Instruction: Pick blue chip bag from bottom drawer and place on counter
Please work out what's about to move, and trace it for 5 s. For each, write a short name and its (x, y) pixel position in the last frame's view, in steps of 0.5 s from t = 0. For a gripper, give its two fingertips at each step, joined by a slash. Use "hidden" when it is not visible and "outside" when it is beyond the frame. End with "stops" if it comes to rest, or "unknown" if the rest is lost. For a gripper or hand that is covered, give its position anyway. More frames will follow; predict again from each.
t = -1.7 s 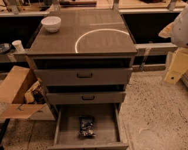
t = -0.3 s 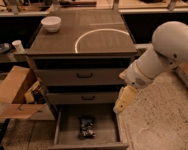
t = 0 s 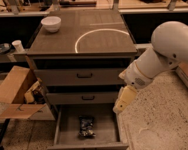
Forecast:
robot gripper: (115, 112)/(119, 76) (114, 124)/(117, 90) (112, 134)/(115, 104) (108, 141)/(112, 115) (105, 143)/(109, 119) (102, 139)/(106, 117) (98, 134)/(104, 115) (93, 134)/(100, 115) (90, 134)/(96, 117) (88, 135)/(94, 119) (88, 133)/(94, 120)

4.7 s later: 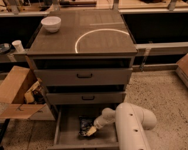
blue chip bag: (87, 126) (88, 124) (88, 123) (92, 121) (100, 121) (97, 120) (94, 115) (87, 108) (85, 105) (78, 91) (67, 76)
robot gripper: (87, 135)/(94, 119) (89, 131)/(94, 120) (90, 128)/(93, 122) (94, 125)/(96, 122) (101, 125)/(103, 123) (99, 124)/(101, 121) (96, 122)/(98, 119) (91, 114)/(93, 111) (89, 112)/(91, 109) (82, 96)/(84, 93) (74, 81)/(76, 77)

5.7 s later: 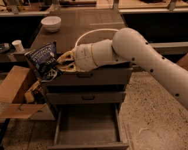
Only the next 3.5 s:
blue chip bag: (45, 61) (55, 48) (64, 36) (74, 28) (85, 30) (93, 31) (96, 31) (96, 32)
robot gripper: (56, 67)/(57, 62) (65, 53)/(66, 49) (75, 40)/(76, 36) (84, 32)/(85, 28) (93, 33)/(94, 29) (99, 34)/(101, 30) (101, 35)/(103, 30) (101, 44)/(108, 19)

